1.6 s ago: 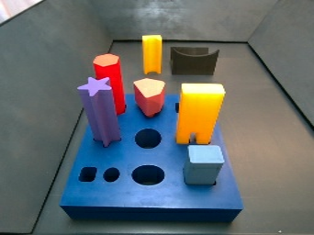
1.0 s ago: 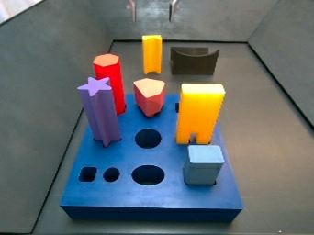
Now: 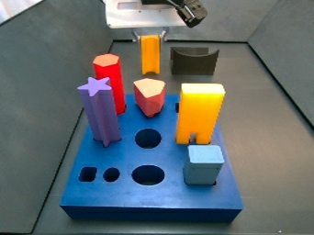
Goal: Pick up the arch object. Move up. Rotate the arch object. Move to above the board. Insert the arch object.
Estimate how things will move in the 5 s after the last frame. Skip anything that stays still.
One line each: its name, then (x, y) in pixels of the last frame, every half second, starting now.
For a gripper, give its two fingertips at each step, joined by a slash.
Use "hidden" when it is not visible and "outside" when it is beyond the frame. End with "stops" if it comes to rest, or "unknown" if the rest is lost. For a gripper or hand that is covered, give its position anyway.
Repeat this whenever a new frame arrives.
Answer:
yellow arch block: (151, 54) (152, 51) (154, 48) (153, 42) (140, 24) (129, 10) (125, 5) stops
gripper: (160, 52)/(143, 53) (159, 51)/(146, 52) (162, 52)/(149, 52) (163, 36)/(149, 37) (149, 18)/(135, 19) outside outside outside outside outside outside

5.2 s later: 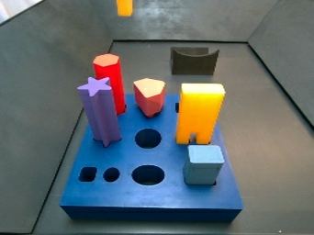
yellow arch block: (125, 6) (125, 6) (124, 6) (124, 6) (125, 6) (125, 10) (124, 19) (124, 28) (125, 39) (127, 53) (127, 53)
gripper: outside outside outside outside outside outside outside (117, 18)/(131, 18) (119, 37)/(133, 37) (121, 50)/(134, 50) (113, 48)/(143, 48)

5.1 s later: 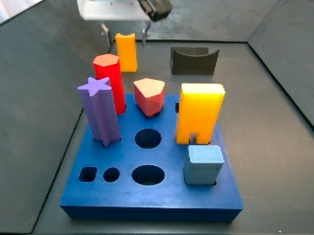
gripper: (113, 46)/(143, 46) (109, 25)/(141, 25) (109, 28)/(140, 24) (110, 30)/(138, 23) (114, 31)/(134, 21) (119, 32)/(130, 21) (125, 32)/(124, 21) (131, 32)/(119, 21) (136, 30)/(115, 22) (139, 29)/(111, 24) (141, 27)/(109, 26)

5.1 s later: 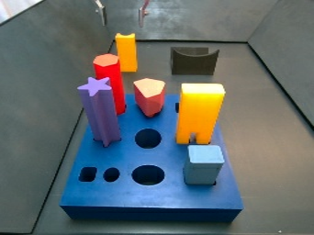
yellow arch block: (127, 52) (125, 51) (124, 49) (122, 48) (118, 33) (113, 18) (108, 3) hidden hidden (155, 7) (165, 20)
gripper: (141, 27)/(109, 26) (140, 38)/(109, 38) (141, 53)/(111, 52) (130, 48)/(117, 48) (126, 30)/(111, 29) (121, 6)/(104, 5) outside outside outside outside (183, 3)/(156, 3)

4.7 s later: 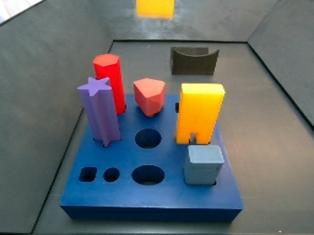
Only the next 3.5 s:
yellow arch block: (155, 7) (172, 29) (189, 51) (194, 69) (192, 80) (192, 83) (193, 85) (193, 86)
gripper: outside (190, 20)/(163, 21) (204, 54)/(179, 55) (207, 71)/(184, 72) (202, 86)/(181, 86) (203, 86)/(182, 86) (203, 86)/(182, 86) (203, 96)/(183, 96)

